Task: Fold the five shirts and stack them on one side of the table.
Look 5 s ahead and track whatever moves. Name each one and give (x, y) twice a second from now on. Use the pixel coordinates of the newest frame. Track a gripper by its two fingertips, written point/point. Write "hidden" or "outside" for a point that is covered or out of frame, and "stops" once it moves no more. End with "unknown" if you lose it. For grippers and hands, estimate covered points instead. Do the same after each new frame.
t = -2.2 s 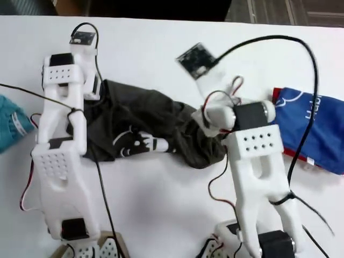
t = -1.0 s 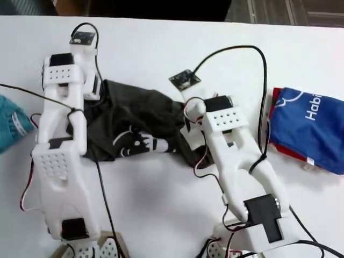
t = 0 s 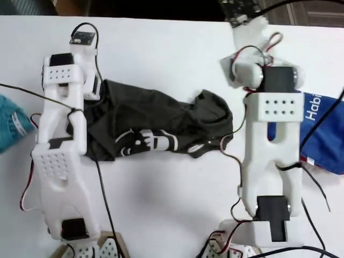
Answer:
black printed T-shirt: (148, 121) (148, 121) (148, 121) (148, 120) (148, 119) (148, 118) (143, 118) stops
right gripper: (226, 96)/(243, 90) (219, 113)/(231, 108) (210, 116)/(221, 112) (203, 107)/(215, 103) (200, 110)/(210, 106) (198, 110)/(203, 108) (169, 105)/(174, 103) (171, 100)/(181, 95) (171, 99)/(184, 92) (165, 104)/(173, 99) (176, 96)/(181, 93)

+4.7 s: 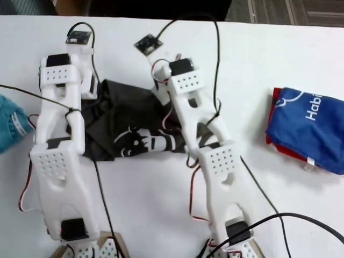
black printed T-shirt: (142, 118) (145, 116) (149, 116) (152, 117) (149, 121) (148, 122) (147, 122) (146, 122) (146, 122) (147, 120) (157, 110)
left gripper: (94, 107)/(85, 108) (94, 107)/(85, 108) (94, 106)/(85, 107) (94, 103)/(83, 104) (90, 110)/(76, 103) (100, 124)/(84, 112) (106, 129)/(91, 116) (93, 132)/(81, 121) (91, 132)/(86, 128) (87, 121)/(84, 119) (76, 95)/(73, 92)
right gripper: (164, 106)/(169, 103) (184, 90)/(189, 87) (208, 84)/(213, 82) (239, 94)/(243, 93) (235, 119)/(239, 118) (232, 125)/(236, 124) (229, 127)/(234, 125) (227, 127)/(232, 126) (227, 127)/(232, 126) (229, 126)/(233, 124) (244, 97)/(249, 96)

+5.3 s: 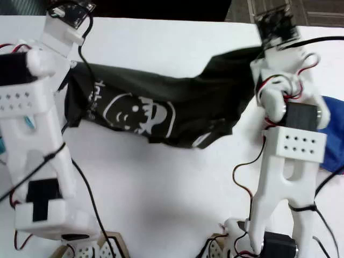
black printed T-shirt: (170, 99) (184, 70) (177, 103) (171, 137) (167, 157) (167, 158) (166, 158) (166, 157) (167, 152) (167, 128) (170, 126)
left gripper: (69, 78)/(66, 75) (42, 60)/(38, 57) (57, 98)/(48, 92) (72, 135)/(58, 127) (87, 162)/(71, 150) (109, 160)/(94, 147) (119, 158)/(106, 147) (116, 164)/(109, 158) (111, 149)/(107, 145) (100, 115)/(97, 112) (101, 137)/(93, 129)
right gripper: (261, 61)/(266, 60) (296, 10)/(302, 9) (279, 55)/(285, 53) (263, 99)/(268, 98) (248, 135)/(253, 134) (242, 145)/(247, 144) (241, 146)/(246, 144) (241, 145)/(246, 144) (242, 142)/(247, 141) (250, 108)/(255, 106) (258, 86)/(263, 84)

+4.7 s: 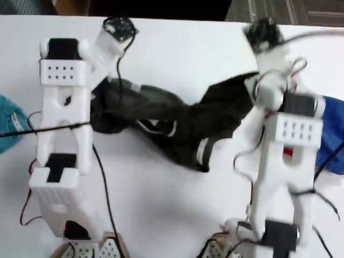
black printed T-shirt: (167, 114) (171, 131) (171, 137) (171, 137) (169, 137) (167, 138) (167, 138) (172, 124) (180, 101) (183, 89) (185, 79)
left gripper: (95, 97)/(91, 94) (103, 157)/(92, 148) (104, 182)/(87, 170) (109, 171)/(94, 159) (110, 166)/(99, 156) (110, 163)/(99, 153) (109, 166)/(101, 159) (99, 139)/(95, 135) (84, 91)/(80, 88) (72, 63)/(68, 60) (61, 40)/(57, 37)
right gripper: (255, 85)/(260, 83) (258, 89)/(263, 87) (256, 99)/(261, 97) (256, 100)/(261, 98) (255, 101)/(260, 99) (254, 103)/(259, 101) (254, 103)/(259, 101) (261, 78)/(266, 76) (273, 37)/(279, 35) (279, 20)/(285, 19) (283, 10)/(289, 9)

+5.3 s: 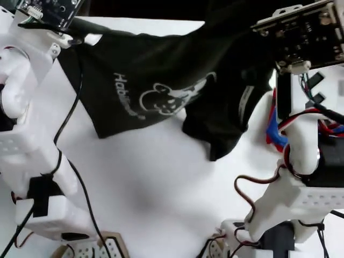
black printed T-shirt: (185, 73) (184, 67) (215, 81) (260, 105) (252, 110) (245, 108) (238, 105) (226, 106) (206, 110) (198, 118) (207, 128)
left gripper: (54, 26)/(50, 23) (47, 18)/(43, 15) (12, 19)/(7, 16) (15, 35)/(6, 30) (97, 109)/(78, 98) (123, 118)/(105, 110) (149, 128)/(131, 121) (153, 133)/(136, 128) (125, 130)/(107, 128) (116, 131)/(98, 128) (140, 140)/(124, 131)
right gripper: (285, 4)/(292, 3) outside outside (311, 16)/(317, 14) (279, 15)/(286, 13) (273, 12)/(280, 9) (266, 8)/(273, 6) (244, 9)/(251, 6) (200, 15)/(207, 11) (193, 24)/(200, 20) (237, 36)/(242, 33)

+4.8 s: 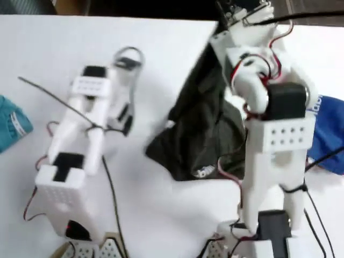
black printed T-shirt: (203, 127) (209, 128) (210, 128) (208, 123) (202, 110) (196, 97) (194, 92) (192, 89) (191, 85) (185, 92) (188, 91)
left gripper: (126, 135)/(109, 130) (149, 150)/(136, 138) (153, 161)/(143, 150) (145, 150)/(140, 145) (126, 123)/(122, 118) (108, 96)/(105, 92) (69, 69)/(65, 66) (26, 43)/(21, 39) (26, 28)/(19, 26) (15, 35)/(12, 28) (10, 39)/(6, 33)
right gripper: (224, 31)/(230, 28) (246, 39)/(251, 36) (250, 39)/(255, 37) (253, 35)/(258, 33) (260, 26)/(266, 23) (267, 16)/(273, 13) (282, 9)/(289, 7) (298, 2)/(306, 1) outside outside outside

